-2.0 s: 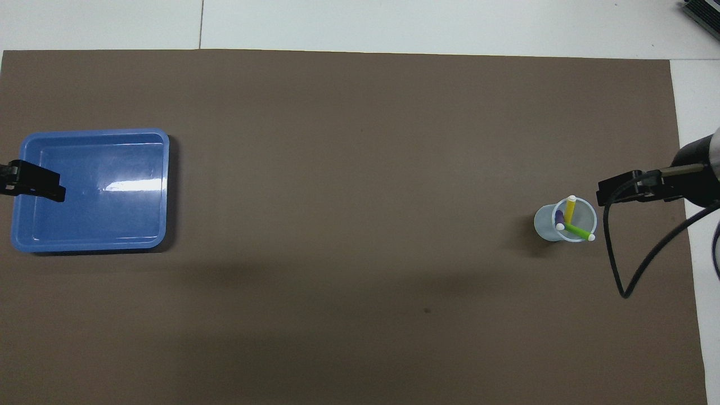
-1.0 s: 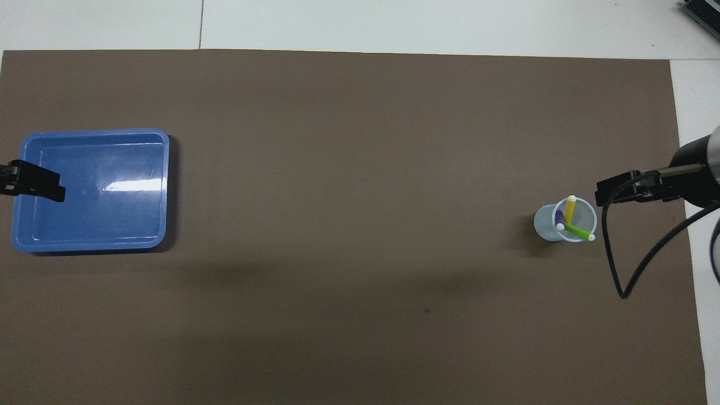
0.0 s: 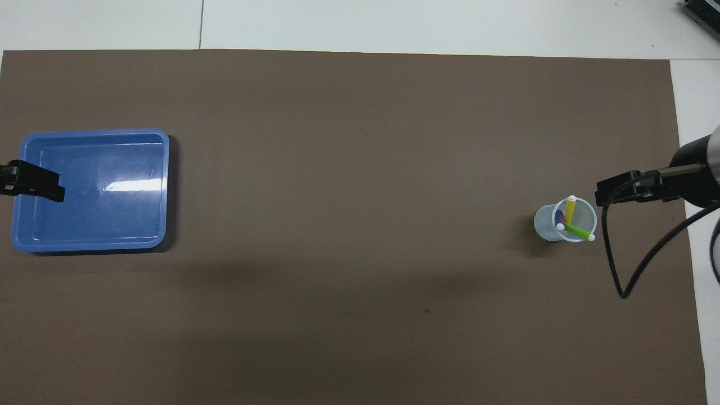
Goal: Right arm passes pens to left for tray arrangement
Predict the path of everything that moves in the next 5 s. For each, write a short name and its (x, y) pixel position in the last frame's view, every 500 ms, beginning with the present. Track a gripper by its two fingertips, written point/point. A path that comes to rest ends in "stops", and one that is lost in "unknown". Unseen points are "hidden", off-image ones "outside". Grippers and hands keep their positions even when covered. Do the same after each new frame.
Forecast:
robot's right gripper: (663, 194)/(601, 199) (663, 194)/(601, 199) (663, 194)/(601, 199) (663, 194)/(601, 199) (663, 194)/(600, 199) (660, 196)/(598, 201) (639, 200)/(582, 205) (611, 205)/(559, 210) (587, 212)/(541, 221) (576, 216)/(537, 225) (568, 226)/(534, 234)

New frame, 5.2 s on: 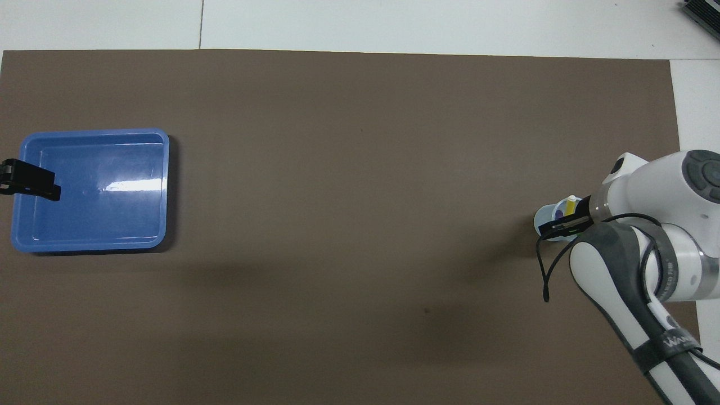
purple pen: (559, 220) (559, 220) (559, 220) (561, 220) (565, 218) (568, 218) (572, 218) (588, 218) (579, 218) (536, 224) (476, 237)
robot's right gripper: (575, 226)/(543, 234) (577, 227)/(551, 234) (574, 227)/(553, 233) (569, 228)/(557, 231) (577, 227)/(568, 229) (584, 226)/(576, 228) (589, 226)/(581, 229) (616, 226)/(607, 230) (613, 228)/(604, 231) (563, 234)/(554, 236) (506, 249)/(497, 249)

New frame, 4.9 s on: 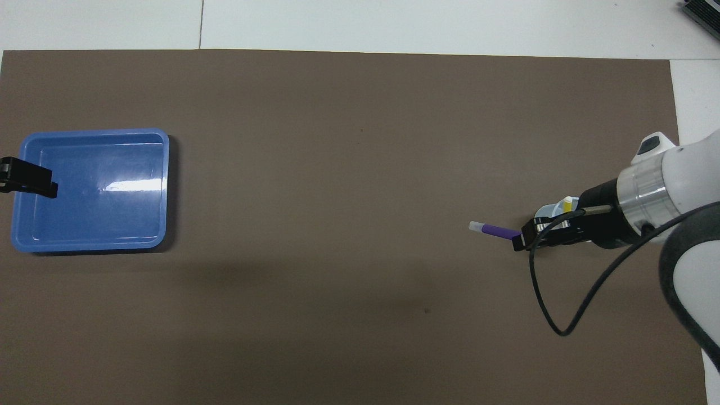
purple pen: (497, 232) (425, 249) (398, 251) (349, 269) (310, 284) (305, 283) (295, 276) (285, 268) (280, 253) (276, 241) (267, 235)
robot's left gripper: (47, 190)/outside (43, 183)/outside (34, 178)/outside (35, 179)/outside (49, 177)/outside (81, 155)/(51, 209) (123, 159)/(107, 213) (200, 192)/(180, 245) (215, 200)/(193, 252) (237, 209)/(213, 260) (242, 211)/(219, 263)
robot's right gripper: (525, 244)/(516, 245) (444, 264)/(434, 263) (392, 271)/(382, 268) (350, 294)/(340, 290) (325, 307)/(315, 303) (322, 306)/(312, 303) (314, 302)/(304, 299) (302, 296)/(293, 292) (293, 284)/(284, 280) (291, 265)/(282, 260) (273, 263)/(264, 258)

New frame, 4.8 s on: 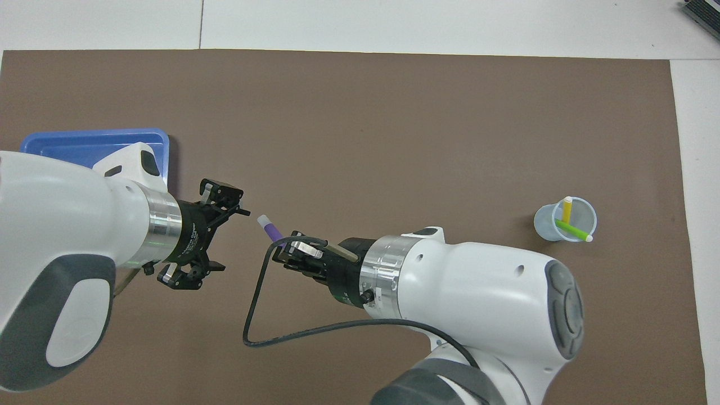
purple pen: (274, 233) (258, 237) (258, 237) (258, 237) (256, 242) (255, 249) stops
robot's left gripper: (241, 212)/(219, 262) (246, 212)/(222, 266) (253, 214)/(232, 265) (262, 215)/(242, 267) (262, 212)/(246, 258) (264, 211)/(249, 256) (264, 212)/(249, 256) (265, 216)/(250, 256) (264, 219)/(252, 253) (264, 221)/(253, 252) (263, 225)/(255, 248)
robot's right gripper: (286, 261)/(278, 256) (268, 266)/(259, 261) (268, 266)/(259, 260) (268, 266)/(259, 260) (268, 269)/(259, 264) (269, 280)/(259, 275) stops

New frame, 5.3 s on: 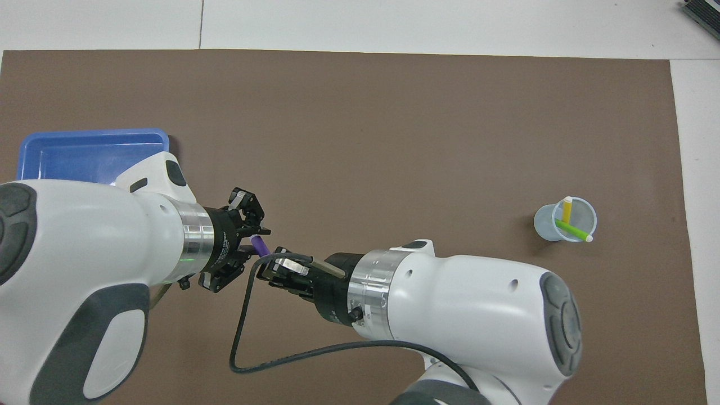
purple pen: (261, 247) (262, 247) (262, 247) (263, 247) (265, 248) (251, 244) (201, 235) (137, 230) (83, 242) (62, 251) (61, 252)
robot's left gripper: (262, 229)/(256, 246) (260, 234)/(256, 246) (260, 235)/(256, 246) (260, 235)/(256, 246) (260, 235)/(256, 246) (232, 222)/(227, 232) (189, 210)/(184, 220) (133, 205)/(125, 213) (84, 215)/(75, 221) (71, 225)/(60, 228) (81, 228)/(71, 230)
robot's right gripper: (271, 278)/(262, 273) (276, 273)/(266, 267) (277, 271)/(268, 266) (284, 277)/(261, 263) (333, 280)/(283, 259) (450, 260)/(396, 256) (542, 227)/(490, 234) (589, 220)/(538, 232) (605, 210)/(559, 227) (609, 196)/(570, 215) (583, 187)/(553, 198)

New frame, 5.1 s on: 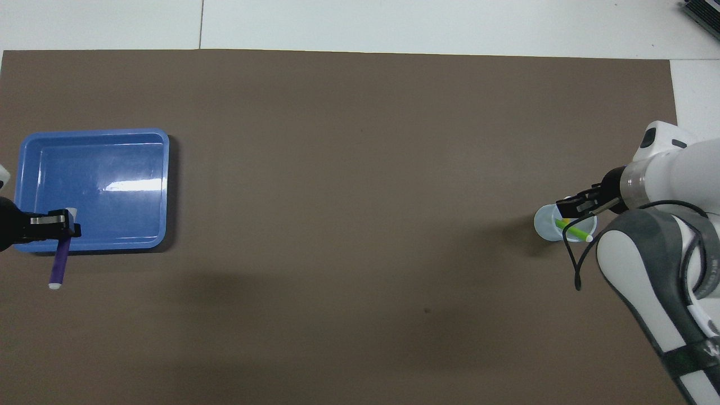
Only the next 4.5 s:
purple pen: (62, 252) (86, 234) (105, 215) (121, 202) (130, 195) (134, 193) (137, 192) stops
yellow pen: (567, 211) (567, 211) (567, 211) (567, 211) (566, 213) (565, 216) (571, 219) (588, 223) (591, 228) (550, 233)
robot's left gripper: (83, 227)/(73, 229) (101, 207)/(92, 209) (111, 196)/(103, 197) (128, 183)/(120, 184) (137, 178)/(130, 179) (141, 175)/(133, 176) (143, 174)/(136, 175) (145, 174)/(131, 175) (149, 174)/(124, 176) (149, 174)/(124, 176)
robot's right gripper: (581, 186)/(551, 197) (577, 189)/(550, 199) (573, 197)/(548, 206) (574, 198)/(554, 206) (569, 198)/(556, 203) (566, 199)/(559, 202) (578, 200)/(570, 204) (611, 207)/(602, 211) (596, 204)/(586, 209) (557, 208)/(547, 210)

